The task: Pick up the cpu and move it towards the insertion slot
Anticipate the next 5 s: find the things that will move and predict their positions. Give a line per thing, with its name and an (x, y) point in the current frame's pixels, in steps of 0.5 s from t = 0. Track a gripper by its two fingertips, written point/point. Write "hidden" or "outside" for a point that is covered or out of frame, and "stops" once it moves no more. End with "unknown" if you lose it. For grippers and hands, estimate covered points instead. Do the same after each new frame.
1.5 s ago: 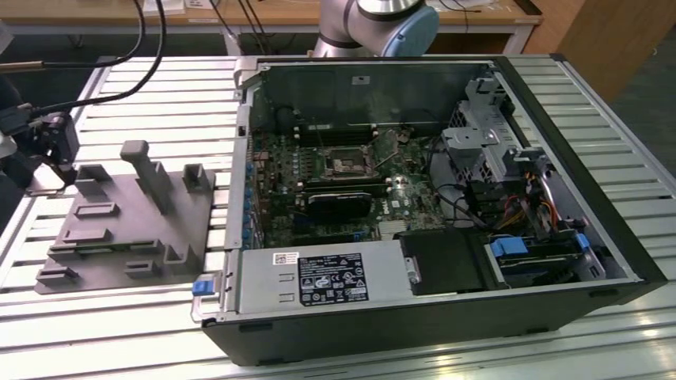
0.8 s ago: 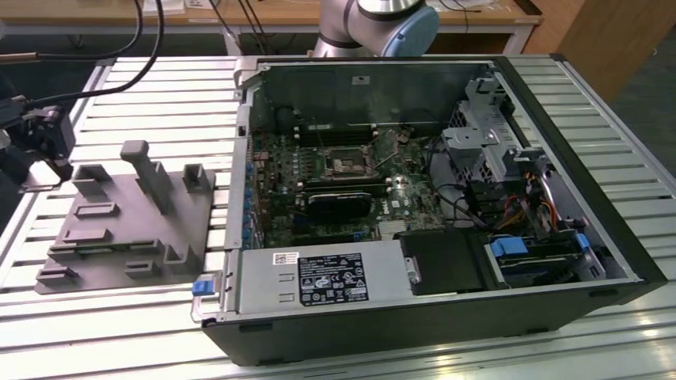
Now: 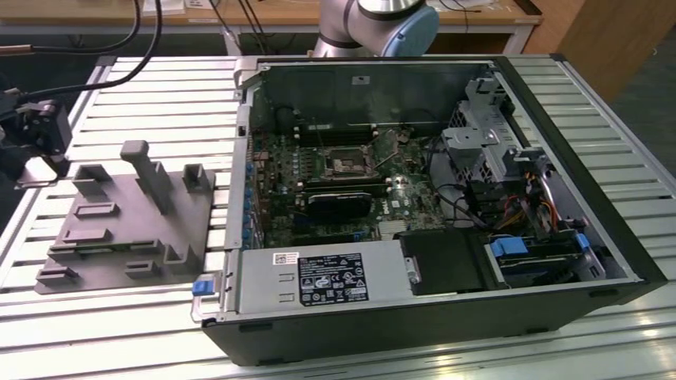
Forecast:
silver CPU chip: (37, 171) (35, 169) (32, 167) (30, 165) (28, 163) (25, 160) (23, 157) (20, 154) (17, 151) (15, 148) (13, 146)
gripper: (63, 172)/(25, 175) (62, 171)/(23, 174) (60, 169)/(21, 172) (59, 167)/(19, 169) (57, 165)/(17, 167) (54, 162)/(14, 164) (51, 158)/(10, 160) (48, 154)/(6, 157) (45, 151)/(4, 154) (43, 149)/(1, 152) (41, 147)/outside

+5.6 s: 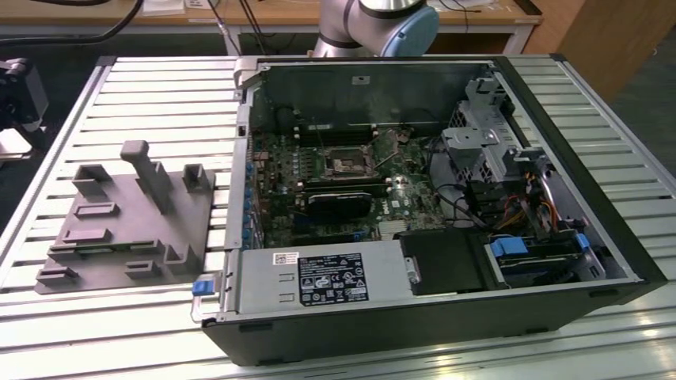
silver CPU chip: (12, 144) (10, 142) (10, 141) (9, 139) (7, 137) (6, 136) (5, 134) (3, 133) stops
gripper: (39, 144)/outside (38, 143)/outside (37, 142)/outside (36, 141)/outside (35, 140)/outside (34, 138)/outside (33, 137)/outside (32, 136)/outside stops

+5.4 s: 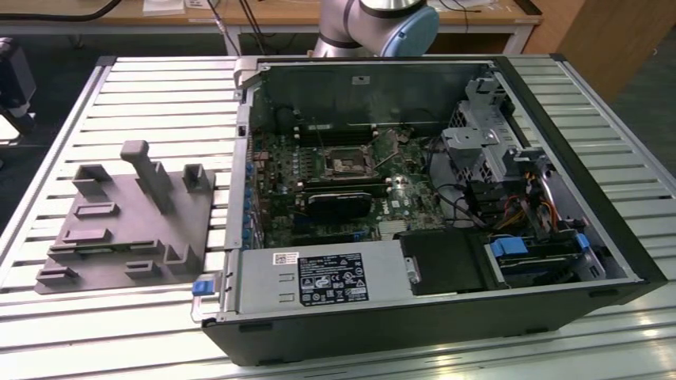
gripper: (27, 131)/outside (26, 130)/outside (23, 126)/outside (21, 123)/outside (18, 121)/outside (16, 118)/outside (12, 113)/outside (7, 107)/outside outside outside outside

